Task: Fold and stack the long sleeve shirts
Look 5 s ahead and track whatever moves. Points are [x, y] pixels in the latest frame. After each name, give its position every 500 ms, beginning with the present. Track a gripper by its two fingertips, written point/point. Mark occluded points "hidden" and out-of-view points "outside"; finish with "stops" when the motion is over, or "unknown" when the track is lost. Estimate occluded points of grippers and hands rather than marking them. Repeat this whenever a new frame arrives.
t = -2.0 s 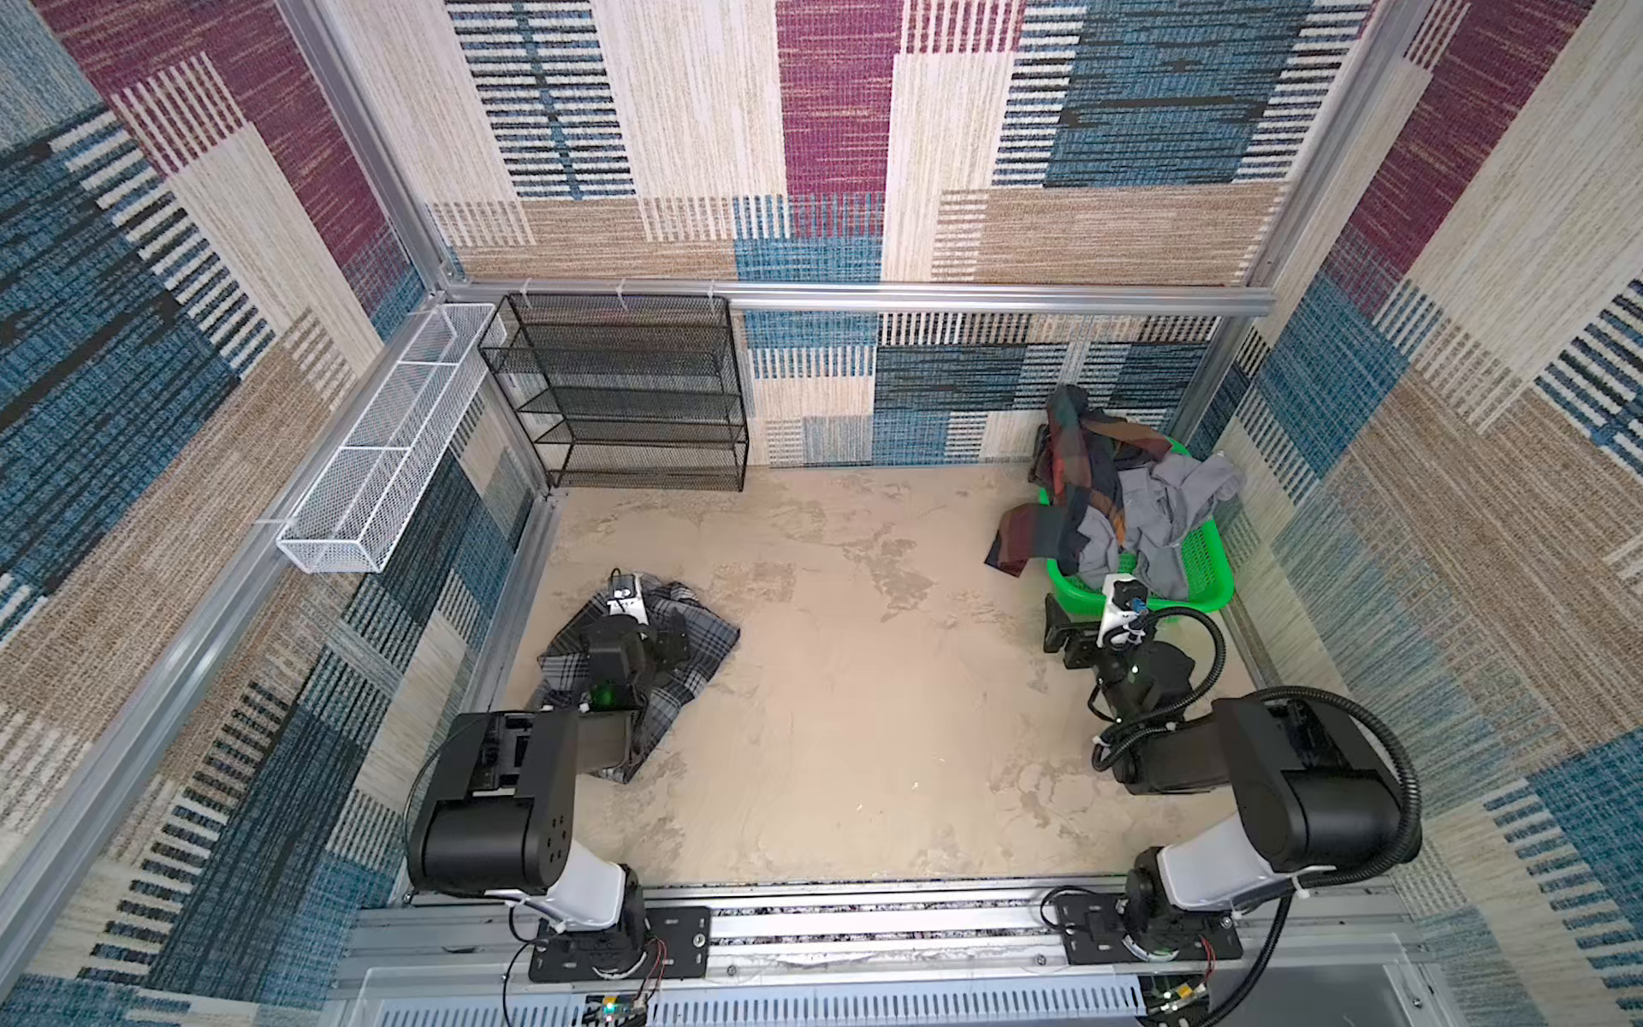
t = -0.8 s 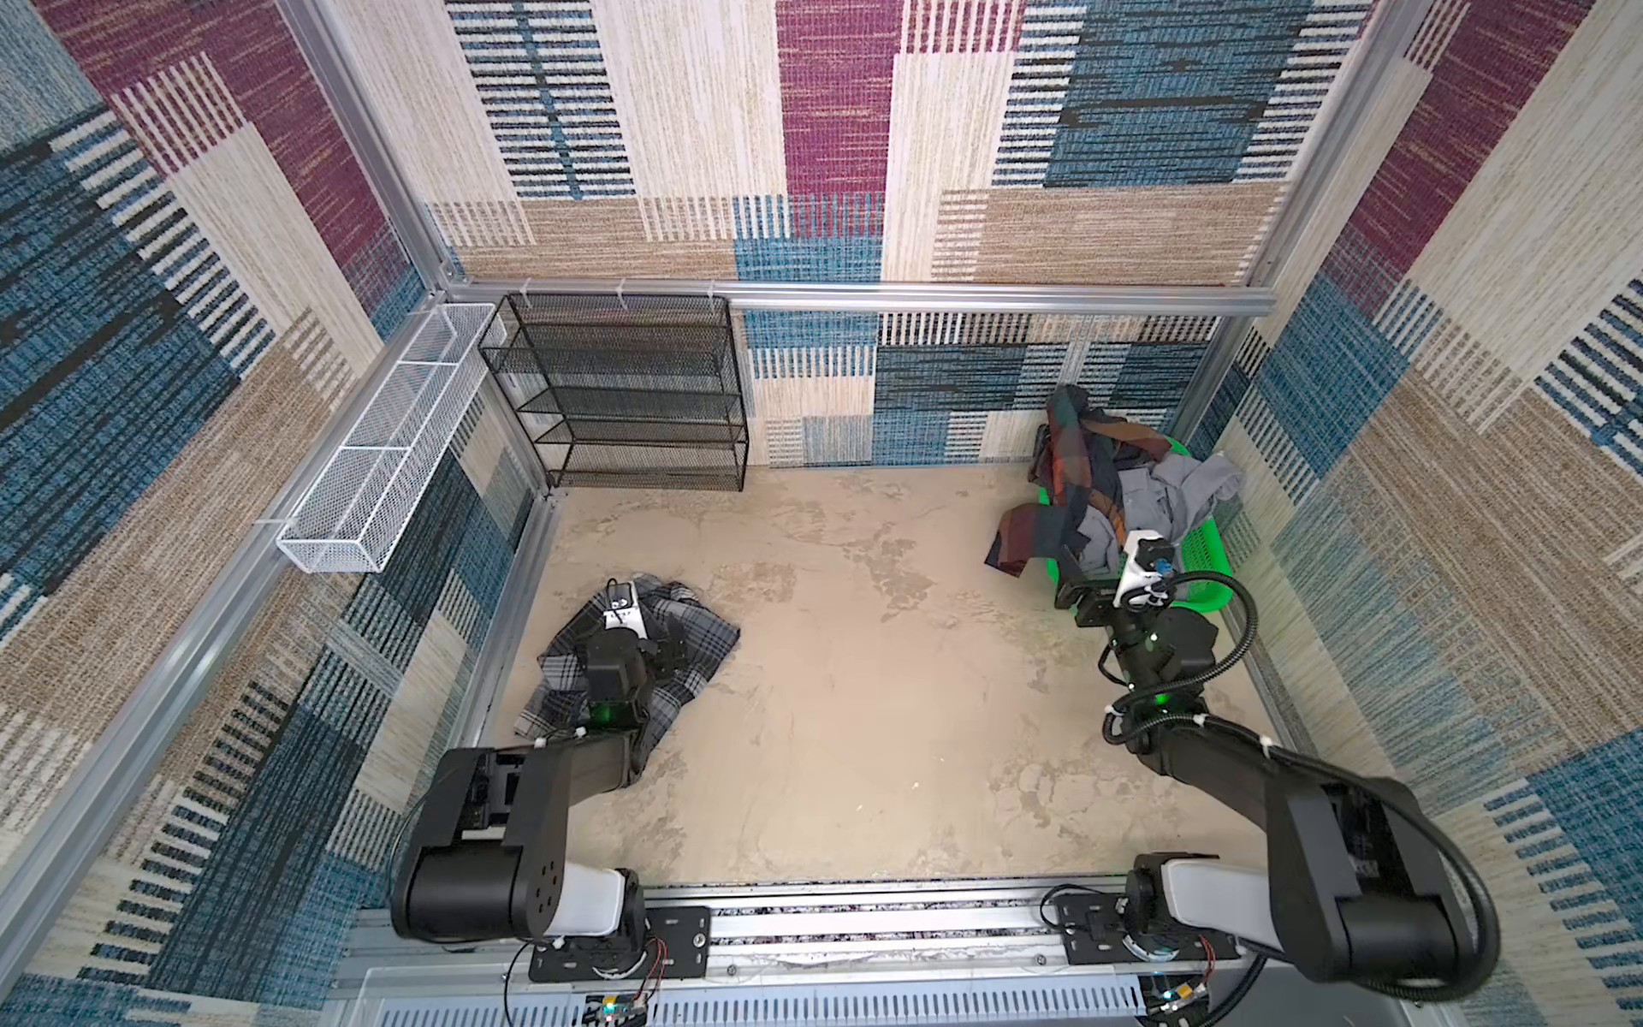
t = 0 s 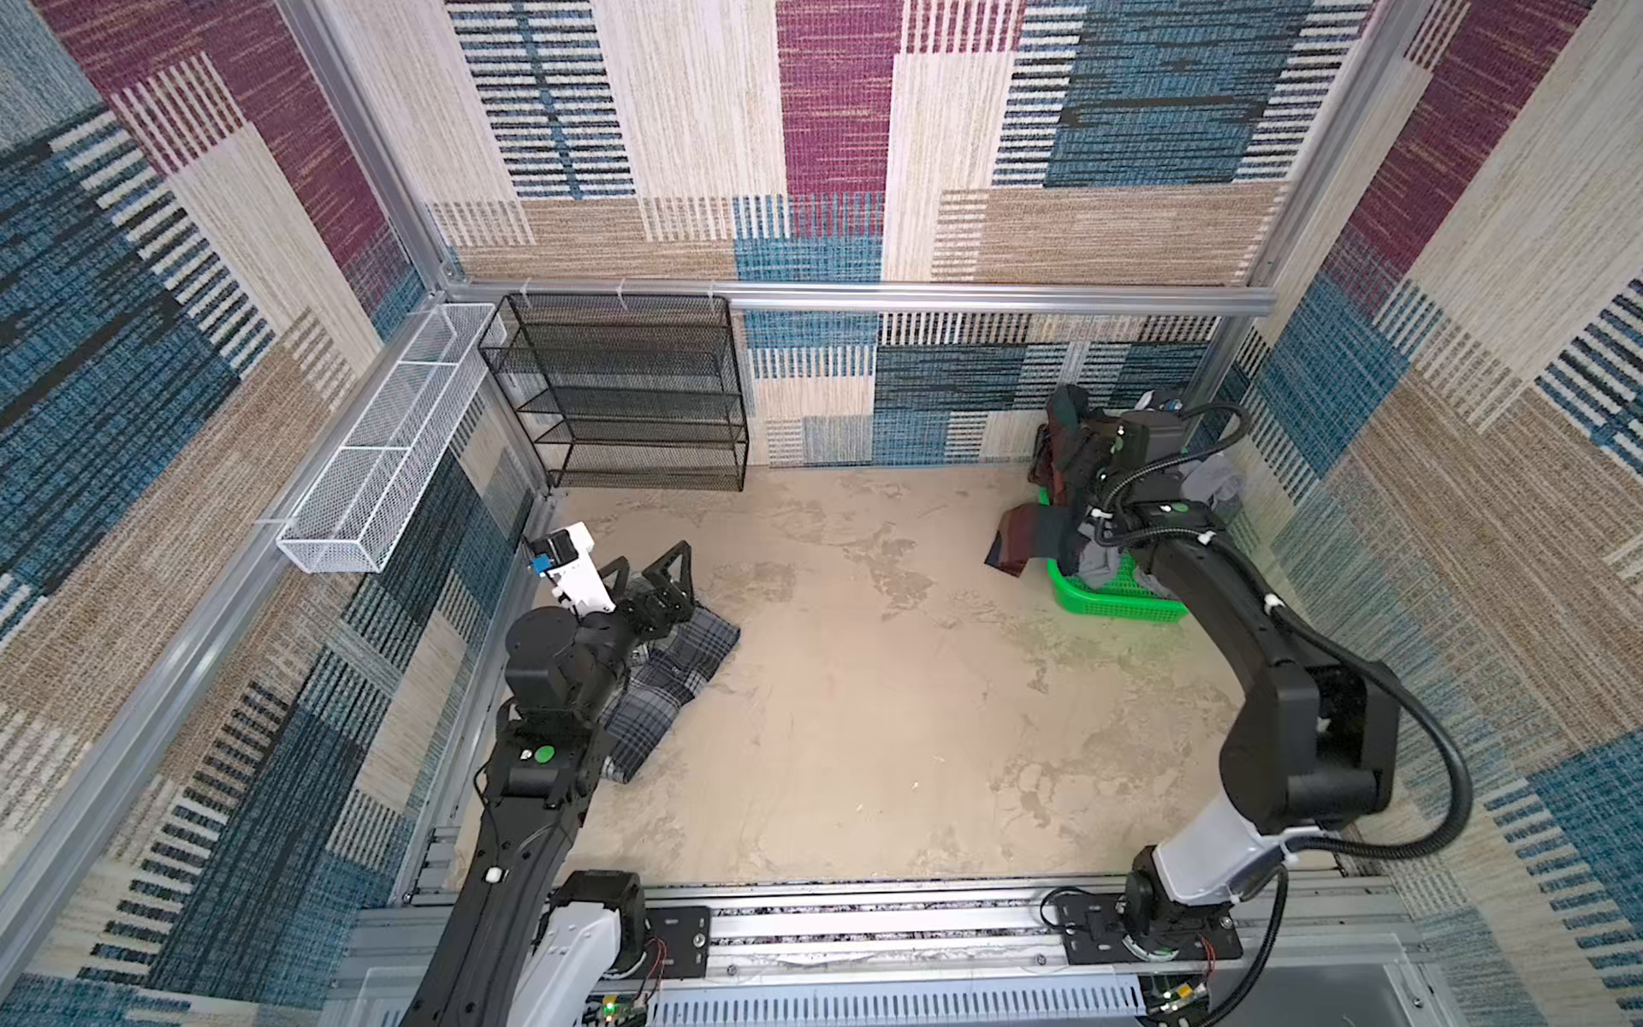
multicolor plaid shirt: [1073, 480] [1073, 479] [1067, 476] [1051, 473] [1033, 491] [1040, 520] [1055, 522] [1058, 521] [988, 525] [790, 522] [823, 577]
plain gray shirt: [1155, 513] [1155, 513] [1155, 515] [1155, 518] [1151, 523] [1148, 524] [1147, 524] [1147, 524] [1150, 516] [1119, 532] [1112, 537]
robot's left gripper: [626, 560]/[685, 546] [639, 601]/[700, 587] [642, 601]/[701, 587] [640, 600]/[698, 587] [645, 601]/[703, 589] [652, 602]/[708, 590] [656, 602]/[712, 590] [657, 601]/[712, 589] [645, 600]/[702, 589] [615, 596]/[677, 587] [624, 628]/[694, 645]
robot's right gripper: [1074, 436]/[1125, 465] [1069, 431]/[1112, 452] [1069, 439]/[1070, 439] [1076, 416]/[1078, 417] [1150, 382]/[1156, 386] [1061, 478]/[1092, 493] [916, 540]/[968, 534] [925, 567]/[933, 565] [855, 472]/[856, 472] [837, 343]/[838, 342] [942, 372]/[943, 372]

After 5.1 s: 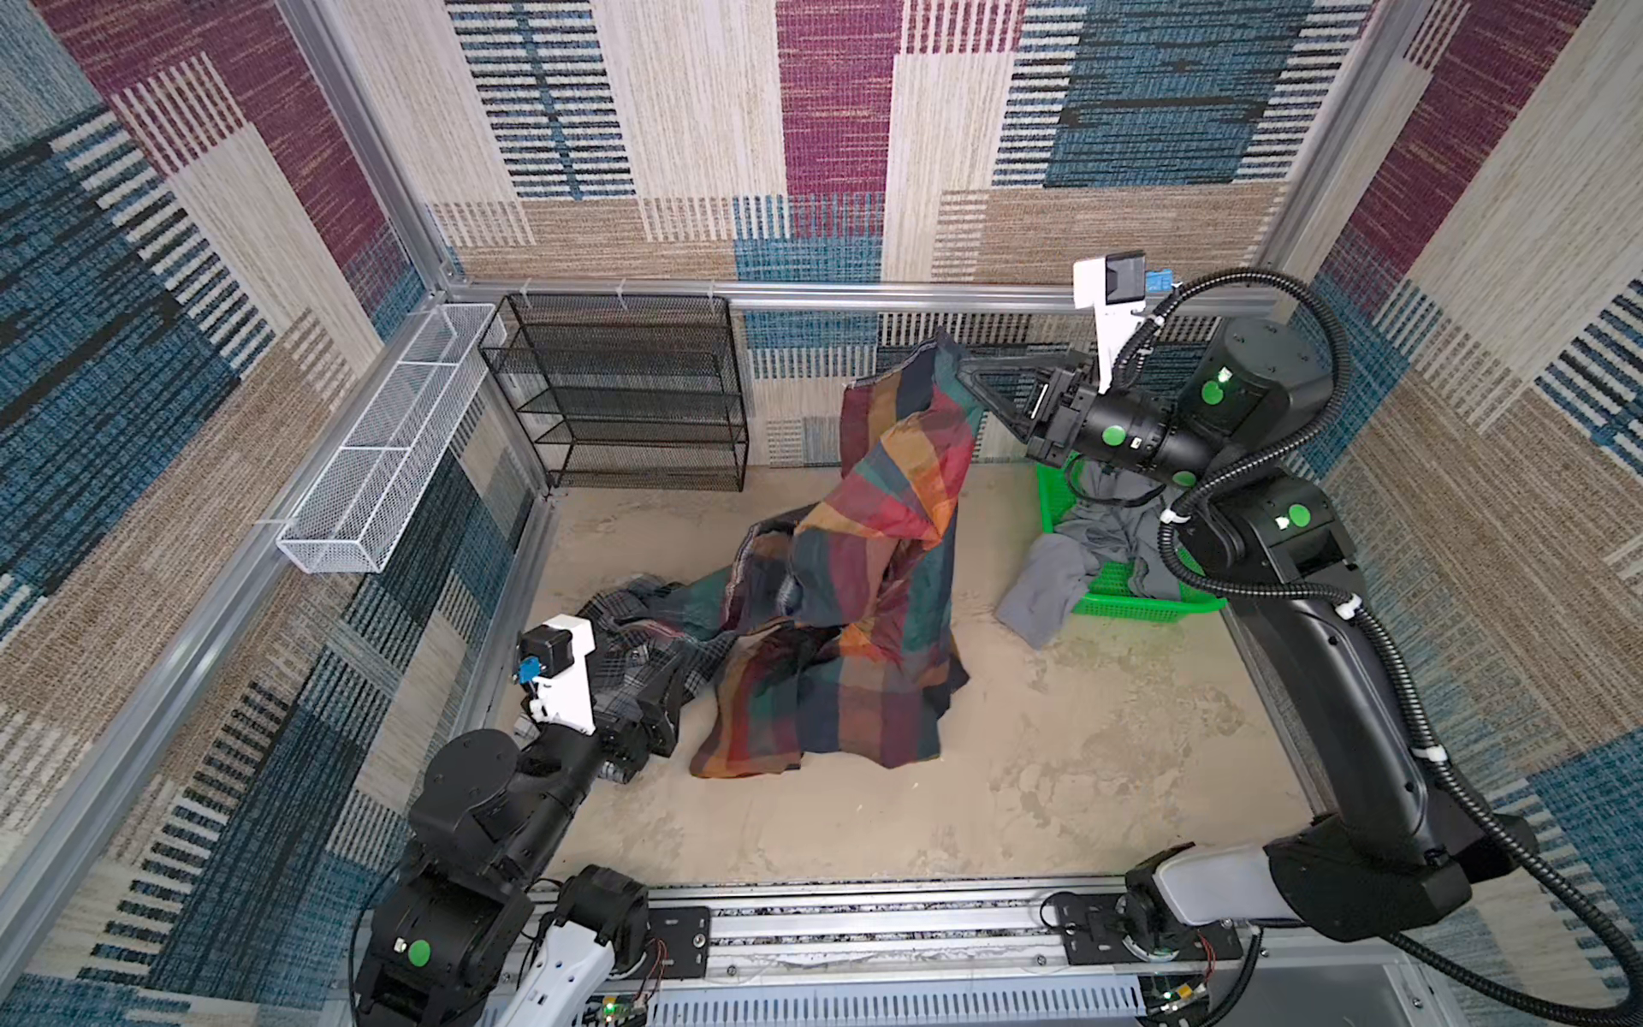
multicolor plaid shirt: [842, 591] [940, 578] [930, 588] [928, 624] [919, 694] [920, 722] [924, 730] [924, 732] [924, 734] [924, 734] [926, 719]
robot's left gripper: [611, 637]/[686, 655] [701, 679]/[752, 747] [781, 712]/[807, 796] [834, 607]/[862, 678] [847, 632]/[882, 699] [765, 620]/[825, 662] [810, 665]/[858, 701] [789, 693]/[834, 731] [795, 714]/[836, 755] [865, 787]/[914, 844] [850, 771]/[901, 825]
robot's right gripper: [958, 371]/[959, 370] [978, 384]/[979, 383] [978, 378]/[978, 377] [968, 441]/[969, 440] [985, 609]/[985, 608] [982, 759]/[988, 753] [982, 629]/[1029, 639] [937, 711]/[956, 718] [875, 601]/[900, 608] [998, 645]/[1033, 664] [993, 629]/[1013, 644]

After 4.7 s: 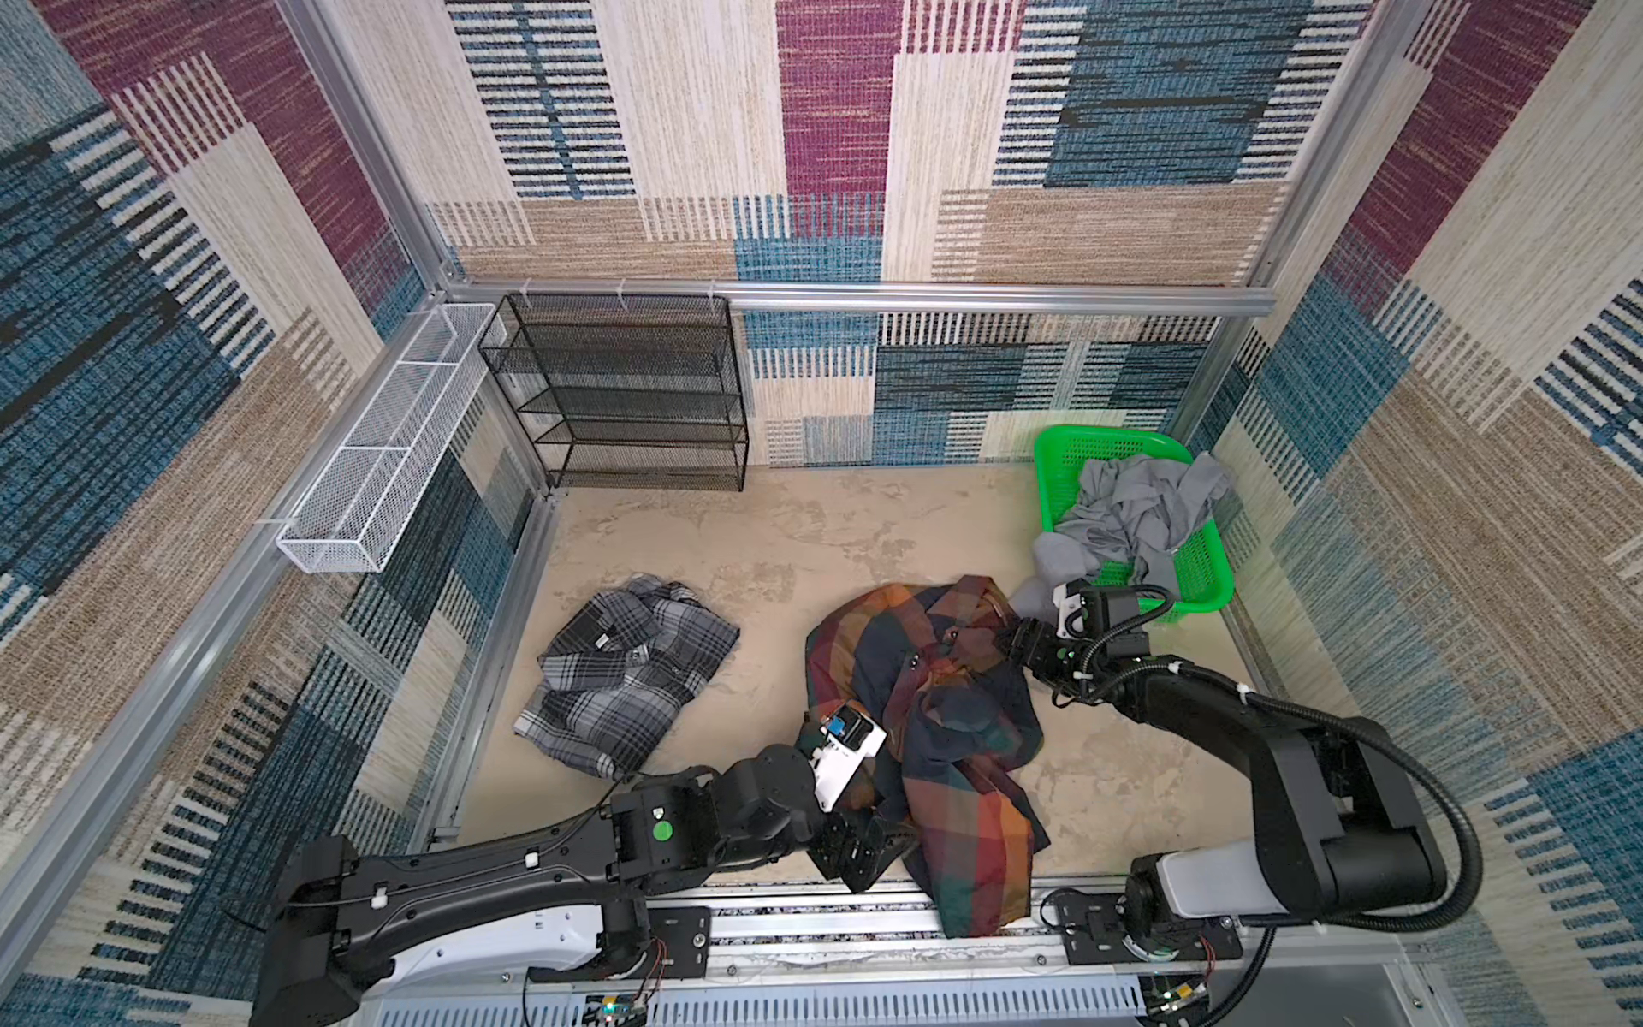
multicolor plaid shirt: [924, 734] [928, 708] [909, 657] [904, 662] [944, 714] [937, 711] [930, 706] [846, 621] [808, 607] [816, 680] [816, 690]
robot's left gripper: [864, 780]/[915, 835] [834, 761]/[886, 814] [702, 700]/[762, 755] [635, 649]/[716, 707] [796, 699]/[840, 788] [840, 716]/[864, 767] [851, 721]/[852, 724] [683, 547]/[686, 549] [674, 522]/[677, 524] [812, 596]/[814, 599] [847, 615]/[848, 617]
robot's right gripper: [995, 641]/[1026, 661] [992, 604]/[996, 607] [898, 504]/[899, 503] [934, 559]/[932, 556] [971, 561]/[969, 557] [965, 538]/[962, 534] [976, 544]/[973, 540] [968, 490]/[967, 487] [1013, 433]/[1020, 422] [912, 524]/[928, 510] [871, 663]/[877, 622]

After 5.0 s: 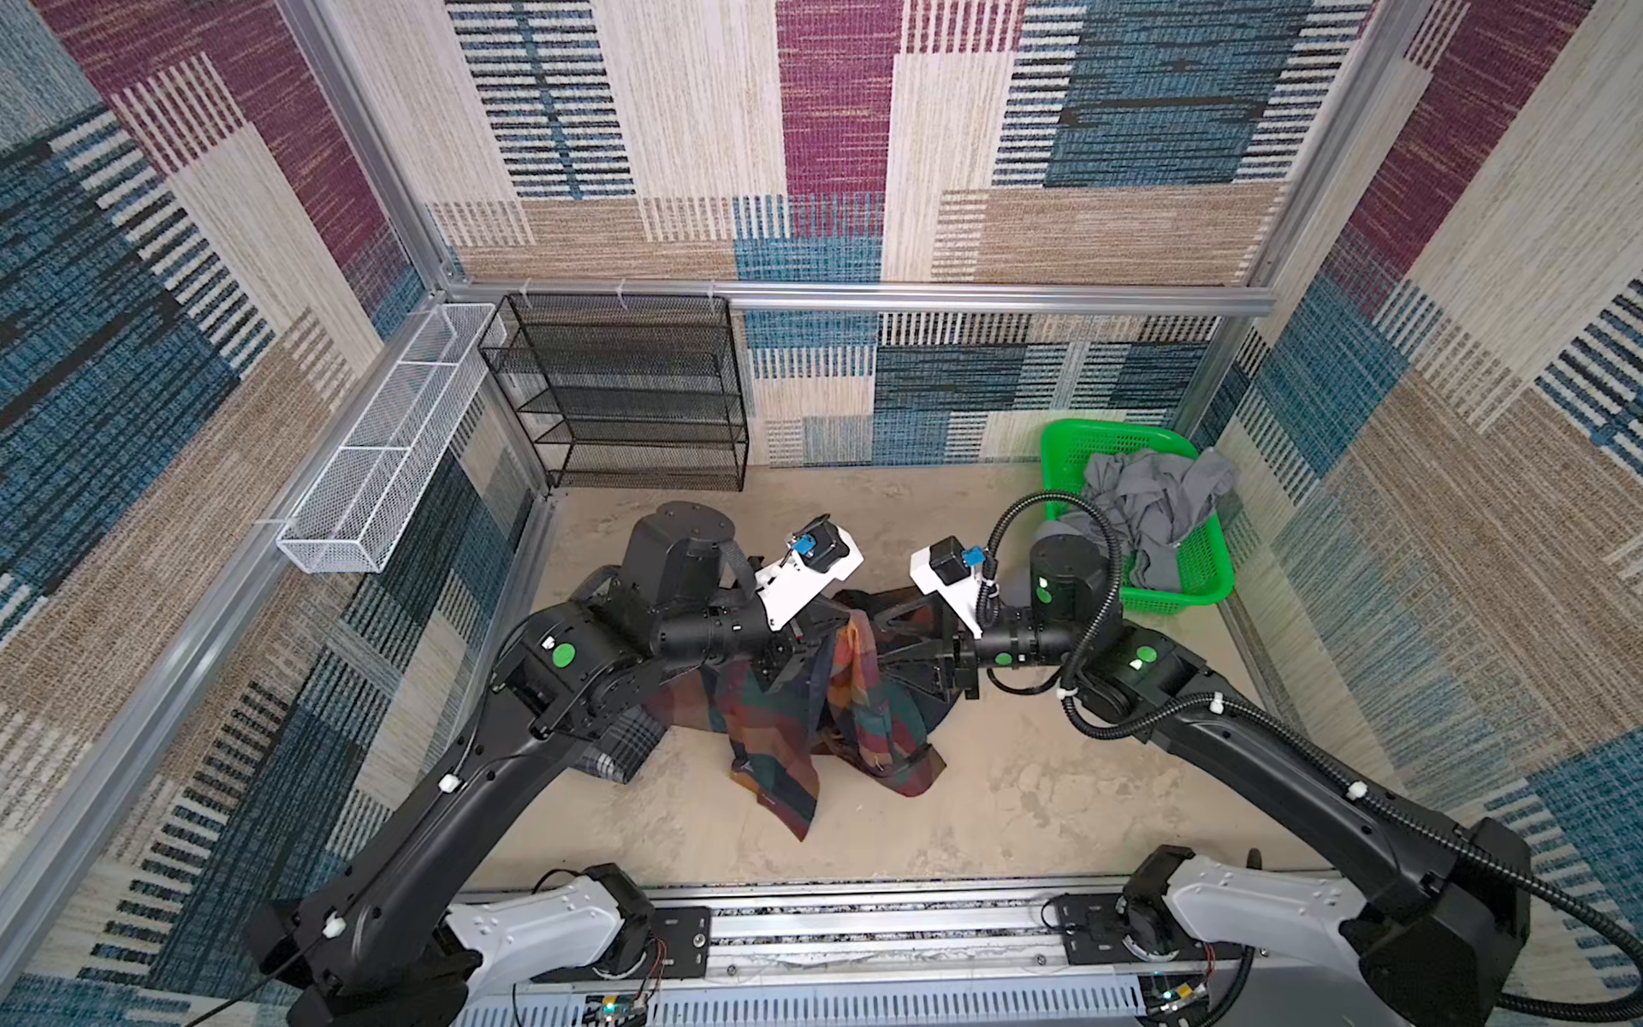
multicolor plaid shirt: [816, 691] [818, 685] [838, 675] [898, 673] [924, 662] [925, 646] [924, 635] [924, 636] [927, 625] [932, 587] [918, 518]
robot's left gripper: [848, 615]/[850, 617] [855, 603]/[856, 605] [838, 597]/[847, 612] [723, 628]/[790, 673] [787, 740]/[823, 787] [852, 786]/[890, 847] [821, 756]/[868, 801] [849, 767]/[889, 804] [869, 785]/[870, 786] [727, 595]/[730, 596] [668, 420]/[671, 422]
robot's right gripper: [871, 663]/[876, 621] [879, 659]/[882, 611] [867, 613]/[867, 610] [953, 515]/[953, 513] [970, 474]/[971, 473] [975, 445]/[976, 444] [978, 444]/[979, 443] [978, 447]/[978, 446] [984, 446]/[985, 445] [1054, 388]/[1055, 387] [1109, 301]/[1111, 300]

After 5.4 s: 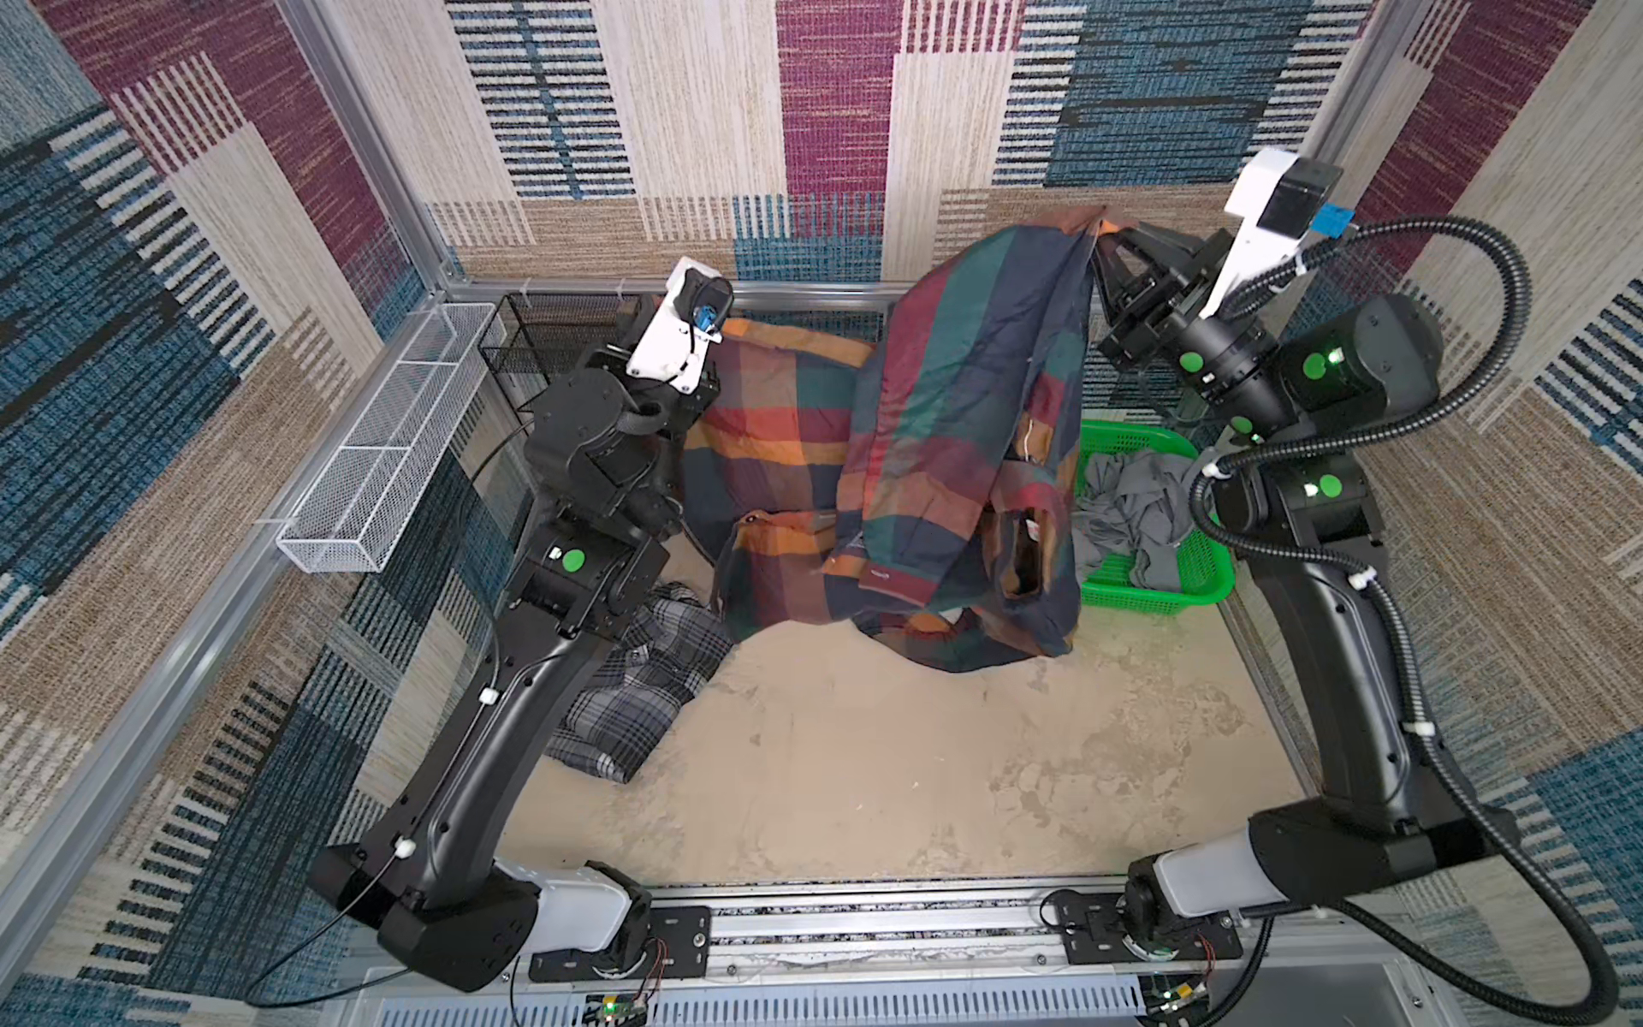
multicolor plaid shirt: [906, 467] [899, 425] [902, 530] [908, 633] [904, 662] [895, 673] [887, 686] [880, 698] stops
black and gray plaid shirt: [629, 670] [629, 670] [629, 670] [629, 670] [629, 670] [629, 670] [629, 670] [629, 670] [607, 671] [586, 670] [580, 670]
robot's left gripper: [649, 298]/[653, 300] [660, 195]/[664, 197] [732, 496]/[735, 497] [771, 704]/[774, 705] [639, 686]/[727, 699] [639, 646]/[729, 676] [647, 638]/[726, 647] [622, 666]/[683, 642] [597, 699]/[644, 657] [569, 666]/[614, 616] [681, 681]/[740, 646]
robot's right gripper: [1088, 214]/[1089, 213] [1103, 136]/[1103, 135] [1059, 469]/[1059, 469] [1065, 645]/[1065, 644] [1079, 682]/[1105, 689] [1080, 679]/[1113, 676] [1067, 668]/[1100, 673] [1033, 668]/[1059, 671] [1026, 664]/[1051, 667] [1001, 660]/[1029, 671] [944, 682]/[981, 698]

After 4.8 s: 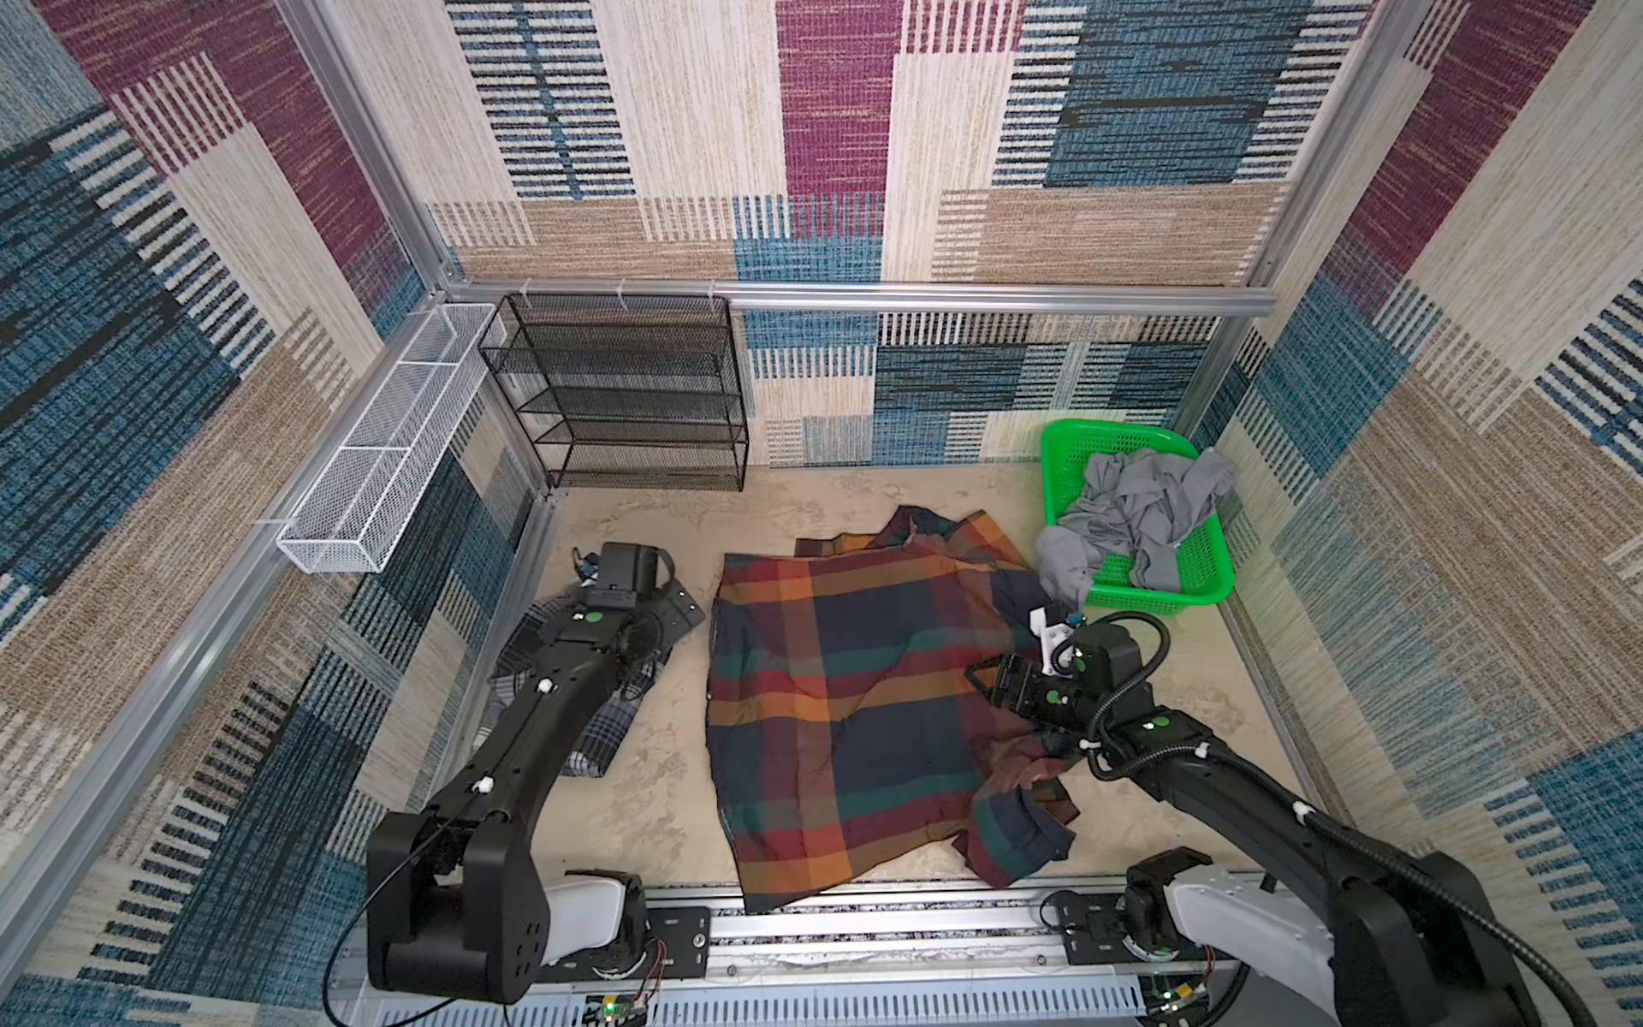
multicolor plaid shirt: [878, 701] [865, 696] [832, 677] [835, 667] [846, 658] [870, 669] [873, 670] [869, 658] stops
robot's left gripper: [631, 652]/[686, 609] [700, 700]/[762, 671] [707, 676]/[767, 655] [723, 632]/[781, 619] [711, 617]/[769, 605] [705, 601]/[763, 587] [741, 660]/[800, 642] [712, 628]/[770, 610] [681, 683]/[743, 656] [674, 826]/[739, 787] [676, 847]/[729, 812]
robot's right gripper: [965, 671]/[1001, 686] [886, 682]/[921, 696] [844, 639]/[879, 655] [933, 647]/[973, 664] [967, 652]/[1008, 676] [1037, 621]/[1080, 650] [993, 670]/[1032, 695] [977, 626]/[1013, 649] [1029, 621]/[1077, 638] [1022, 697]/[1065, 713] [1027, 702]/[1071, 718]

